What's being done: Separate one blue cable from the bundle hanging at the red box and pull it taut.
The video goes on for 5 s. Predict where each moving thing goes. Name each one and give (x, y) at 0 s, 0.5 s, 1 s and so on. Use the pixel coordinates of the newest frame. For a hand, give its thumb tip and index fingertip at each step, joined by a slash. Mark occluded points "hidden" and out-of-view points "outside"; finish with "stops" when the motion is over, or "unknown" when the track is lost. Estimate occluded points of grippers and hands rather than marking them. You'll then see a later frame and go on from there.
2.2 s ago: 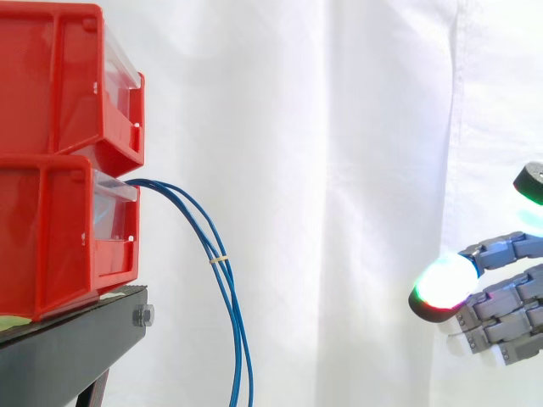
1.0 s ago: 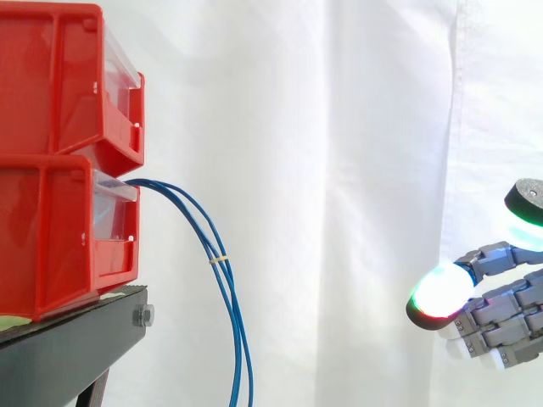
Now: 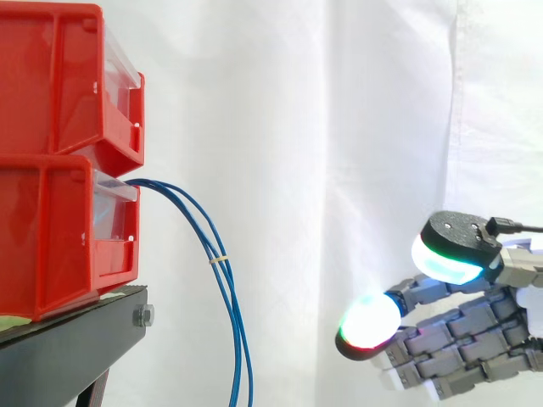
blue cable with tape marker: (224, 258) (224, 258) (224, 258) (224, 258) (224, 258) (224, 258) (224, 258) (226, 257) (229, 255) (235, 251) (247, 246)
blue cable: (213, 263) (213, 263) (213, 263) (213, 263) (213, 263) (213, 263) (213, 263) (214, 262) (215, 261) (222, 258) (239, 253)
blue cable: (219, 259) (219, 259) (219, 259) (219, 259) (219, 259) (219, 259) (219, 259) (220, 259) (222, 257) (229, 254) (243, 249)
five-fingered robot hand: (417, 250)/(348, 333) (372, 246)/(295, 336) (341, 235)/(260, 327) (330, 212)/(248, 302) (324, 197)/(242, 289) (309, 213)/(224, 308) (285, 248)/(198, 350) (271, 273)/(186, 375) (265, 264)/(189, 360) (253, 231)/(188, 321) (239, 201)/(192, 286)

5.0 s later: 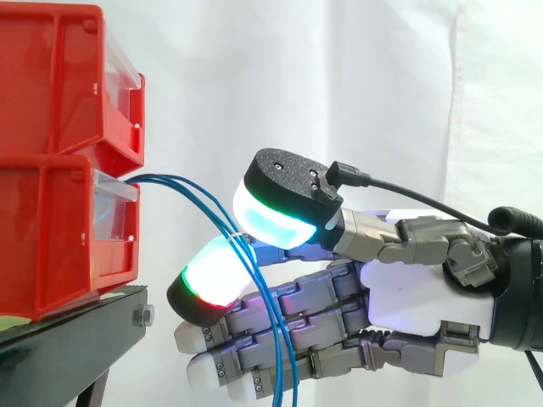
blue cable with tape marker: (247, 246) (255, 246) (258, 240) (264, 236) (274, 233) (284, 229) (289, 219) (289, 218) (290, 218) (292, 220) (294, 219)
blue cable: (239, 253) (249, 250) (254, 243) (261, 238) (269, 235) (278, 230) (285, 223) (286, 226) (288, 229) (254, 230) (217, 249)
blue cable: (243, 249) (253, 248) (258, 243) (265, 238) (276, 235) (286, 231) (294, 224) (295, 226) (296, 228) (300, 224) (301, 225)
five-fingered robot hand: (239, 201)/(192, 286) (236, 208)/(202, 282) (234, 200)/(202, 273) (238, 199)/(207, 267) (250, 207)/(218, 265) (261, 206)/(229, 260) (265, 175)/(237, 250) (263, 181)/(239, 253) (260, 187)/(240, 255) (272, 201)/(240, 255) (263, 161)/(240, 252)

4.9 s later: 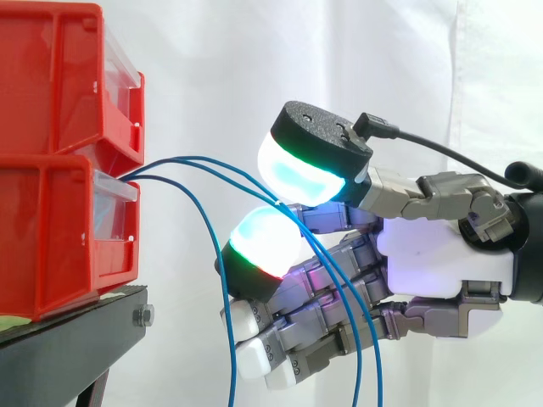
blue cable with tape marker: (294, 219) (298, 220) (295, 219) (292, 217) (292, 217) (294, 224) (287, 229) (287, 227) (291, 227) (297, 228) (303, 230)
blue cable: (300, 225) (305, 226) (302, 225) (302, 225) (304, 226) (298, 229) (292, 234) (296, 242) (300, 241) (303, 238) (306, 236)
five-fingered robot hand: (264, 158)/(240, 252) (258, 174)/(242, 252) (257, 165)/(242, 252) (256, 164)/(242, 252) (257, 174)/(242, 253) (261, 182)/(240, 256) (266, 193)/(234, 265) (262, 175)/(235, 270) (263, 174)/(239, 270) (266, 178)/(244, 269) (270, 186)/(250, 269)

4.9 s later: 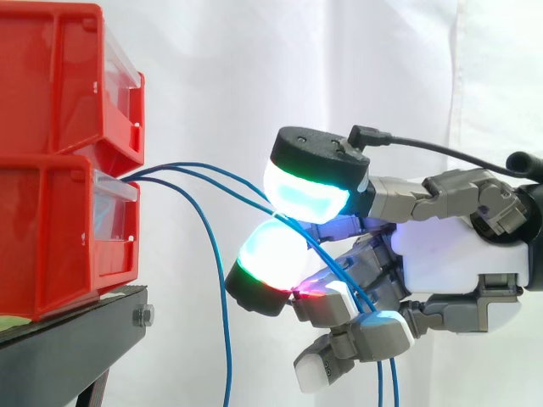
blue cable with tape marker: (301, 230) (308, 233) (306, 227) (311, 221) (315, 214) (317, 211) (309, 212) (319, 212) stops
blue cable: (305, 236) (309, 237) (305, 233) (311, 225) (317, 216) (321, 213) (325, 219) (322, 225) (326, 229) (325, 225) (325, 220)
five-fingered robot hand: (269, 182)/(249, 268) (274, 199)/(255, 271) (287, 224)/(255, 264) (293, 205)/(266, 259) (300, 186)/(277, 254) (296, 179)/(283, 252) (294, 186)/(285, 255) (305, 194)/(284, 252) (306, 196)/(283, 251) (304, 193)/(285, 252) (302, 189)/(286, 253)

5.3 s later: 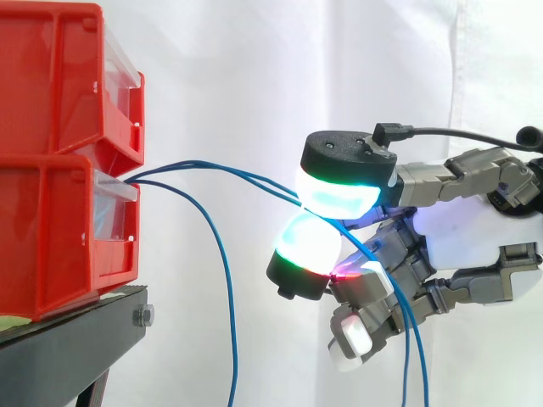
blue cable with tape marker: (316, 213) (319, 207) (322, 201) (325, 195) (326, 195) (327, 194) (327, 194) (327, 196) (329, 196) (332, 189) (335, 183)
blue cable: (324, 218) (332, 215) (339, 212) (347, 209) (345, 208) (342, 208) (336, 212) (329, 220) (335, 216) (353, 206) (371, 197)
five-fingered robot hand: (300, 187)/(287, 254) (309, 186)/(296, 249) (318, 185)/(305, 244) (327, 184)/(314, 240) (328, 185)/(316, 241) (329, 185)/(317, 241) (335, 194)/(318, 242) (340, 194)/(318, 244) (339, 175)/(323, 243) (345, 171)/(334, 232) (351, 167)/(345, 221)

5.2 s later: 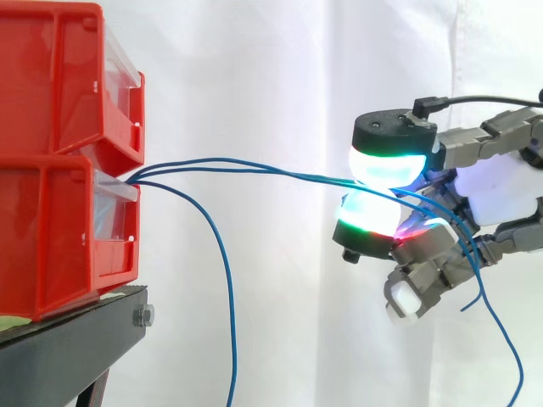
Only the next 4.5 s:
blue cable with tape marker: (336, 181) (346, 165) (344, 158) (341, 157) (334, 159) (330, 166) (328, 152) (327, 146) (335, 160) (351, 195)
blue cable: (378, 193) (368, 195) (364, 196) (364, 198) (327, 212) (189, 264) (216, 266) (212, 265) stops
five-fingered robot hand: (354, 165)/(350, 216) (361, 151)/(356, 208) (363, 145)/(358, 204) (359, 143)/(358, 204) (359, 145)/(358, 205) (359, 149)/(358, 203) (354, 135)/(353, 190) (353, 127)/(352, 183) (356, 142)/(355, 197) (362, 177)/(361, 231)

